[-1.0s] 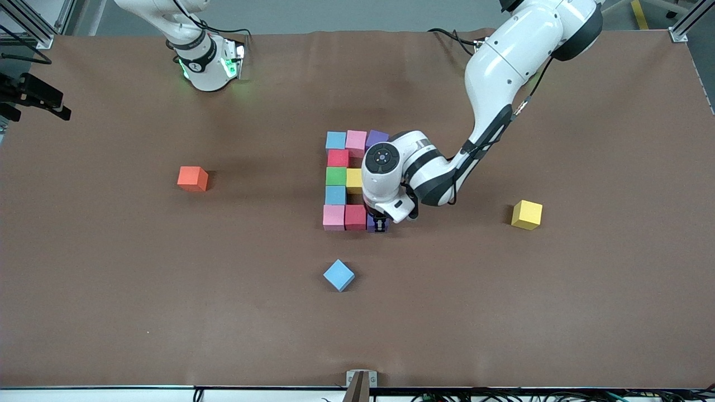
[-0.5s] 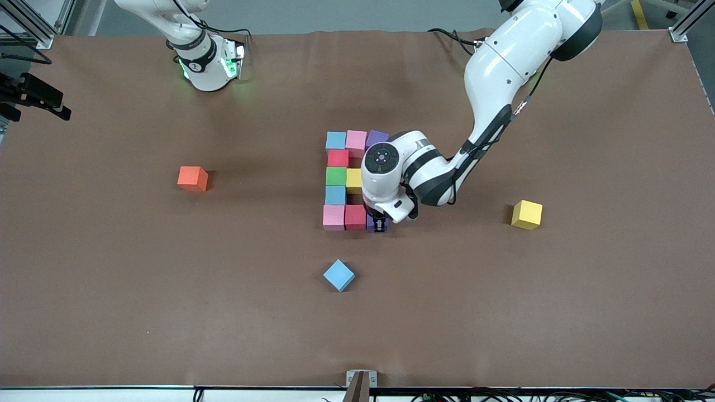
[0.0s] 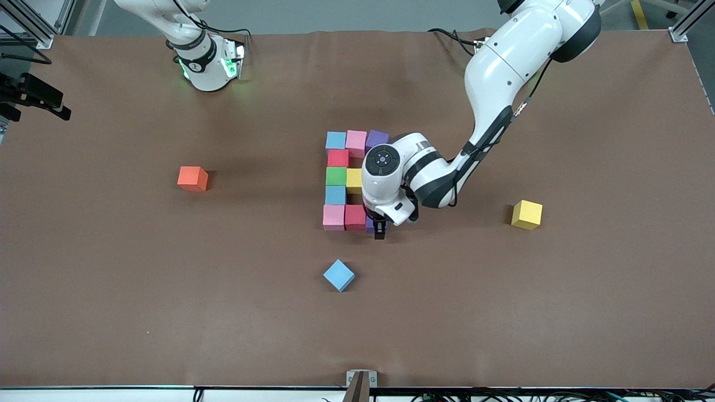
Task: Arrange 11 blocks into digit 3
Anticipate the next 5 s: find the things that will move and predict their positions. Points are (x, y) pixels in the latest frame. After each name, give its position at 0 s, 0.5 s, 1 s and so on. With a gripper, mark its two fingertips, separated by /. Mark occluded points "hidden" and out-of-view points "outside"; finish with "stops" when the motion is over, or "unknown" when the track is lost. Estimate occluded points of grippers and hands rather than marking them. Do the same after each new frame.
robot's left gripper: (380, 231)/(379, 208) (380, 236)/(379, 208) (382, 237)/(382, 209) (407, 256)/(414, 226) (437, 259)/(457, 234) (474, 255)/(504, 239) (528, 231)/(565, 221) (597, 182)/(640, 177) (644, 160)/(693, 158) (650, 159)/(702, 158) (653, 158)/(706, 157)

